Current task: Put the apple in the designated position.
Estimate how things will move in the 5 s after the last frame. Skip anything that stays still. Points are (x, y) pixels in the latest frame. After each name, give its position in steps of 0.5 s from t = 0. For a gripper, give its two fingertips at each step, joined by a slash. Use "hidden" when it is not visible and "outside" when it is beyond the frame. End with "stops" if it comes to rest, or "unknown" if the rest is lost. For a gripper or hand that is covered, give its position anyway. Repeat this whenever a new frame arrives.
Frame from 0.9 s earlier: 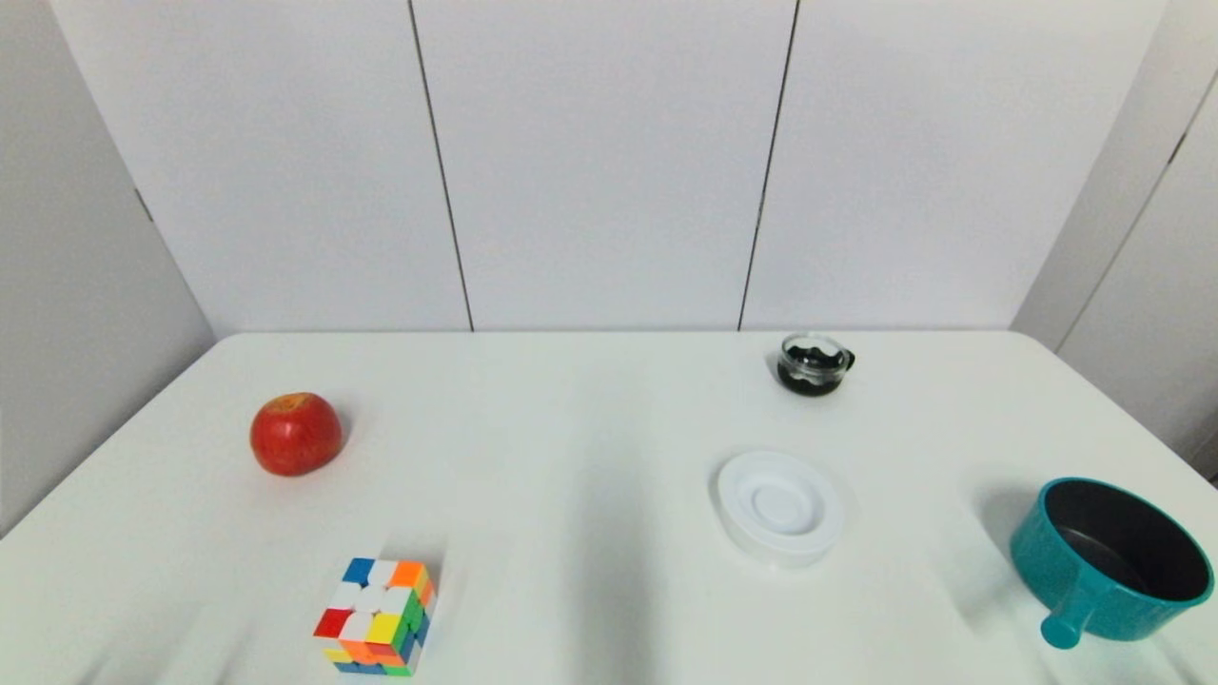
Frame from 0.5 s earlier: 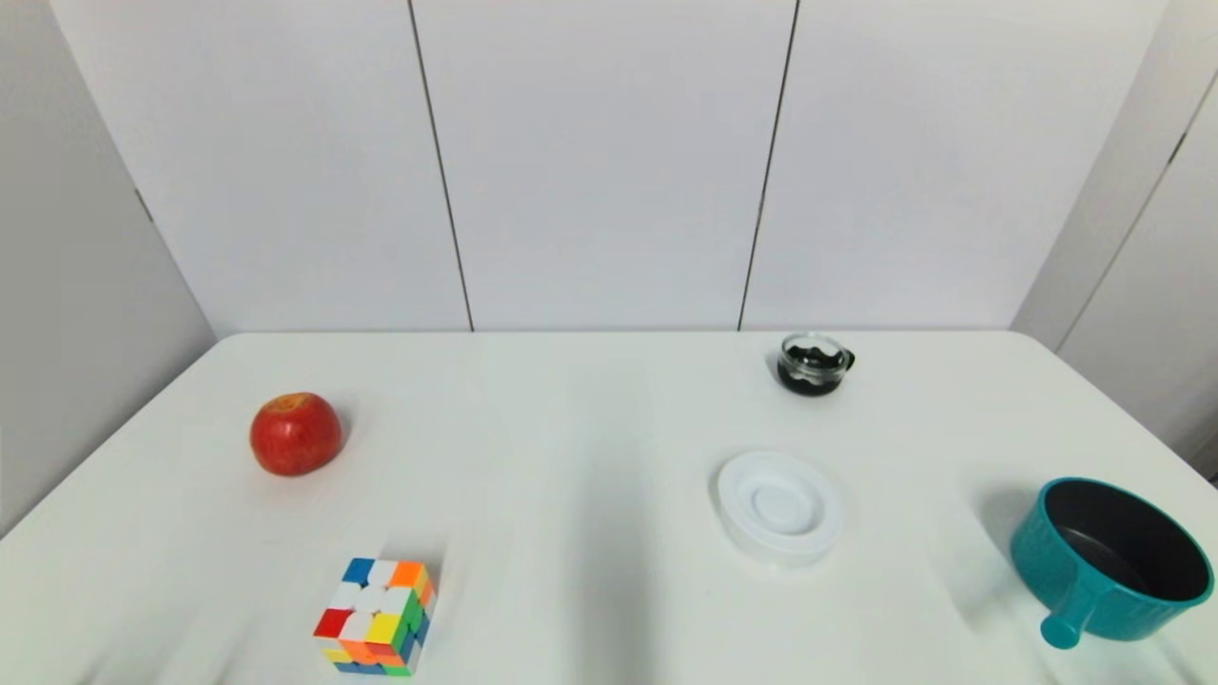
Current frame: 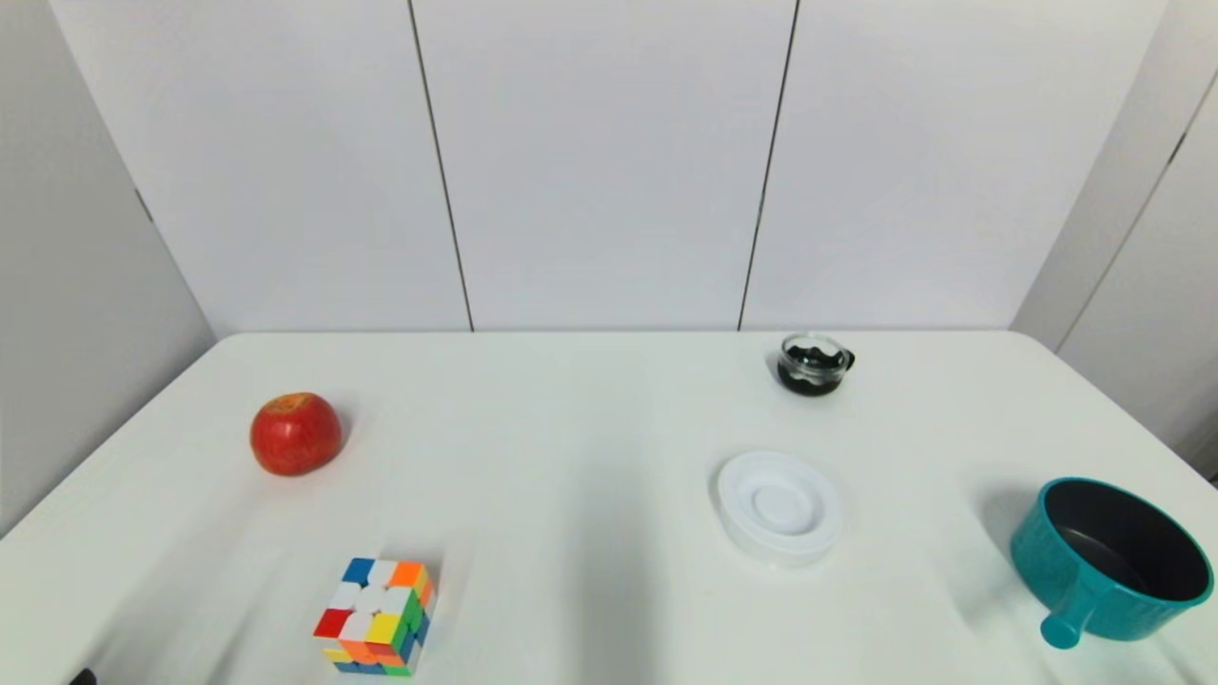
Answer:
red apple: (295, 434) (295, 434) (295, 434) (294, 430) (292, 418) (290, 407) (273, 421) (241, 502) (204, 601) (210, 587) (218, 598)
robot's left gripper: outside/(66, 683) outside/(153, 488) (169, 432)/(286, 428) (243, 421)/(340, 419) (266, 443)/(337, 440) (267, 427)/(335, 425) (251, 419)/(323, 418) (211, 514)/(292, 515) (172, 611)/(258, 618) (180, 590)/(266, 596) (179, 591)/(277, 598)

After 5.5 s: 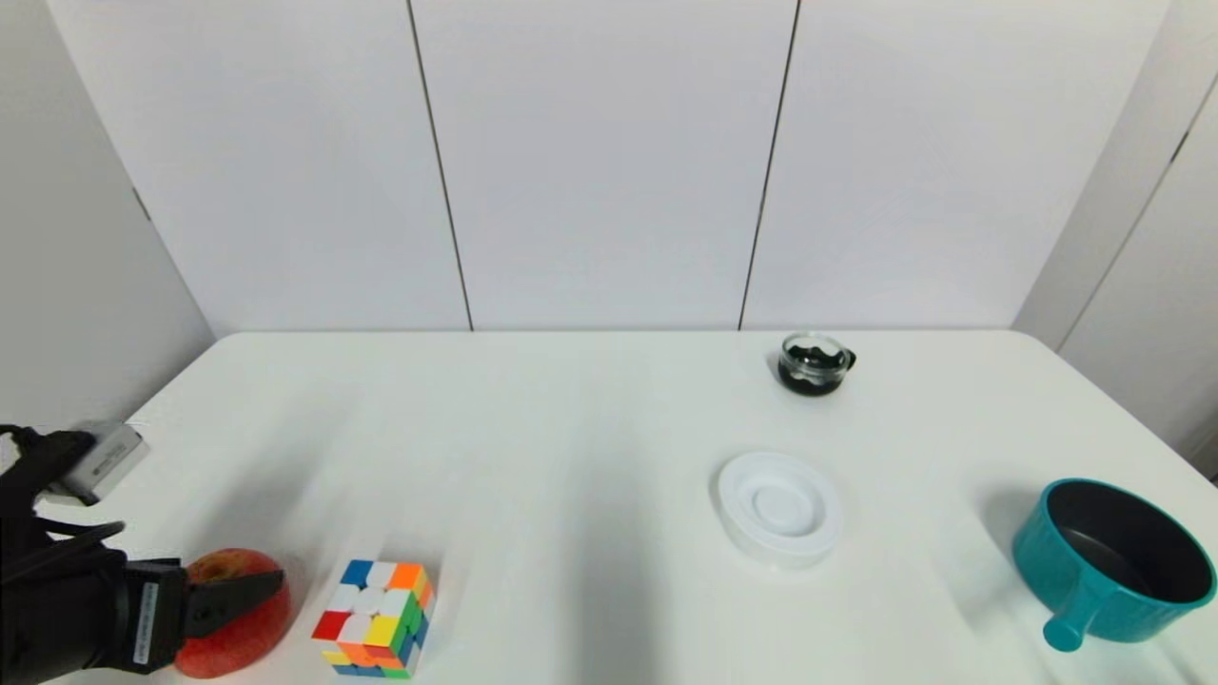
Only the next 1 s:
robot's left gripper: (152, 575)/(264, 585) (36, 617)/(170, 650) outside

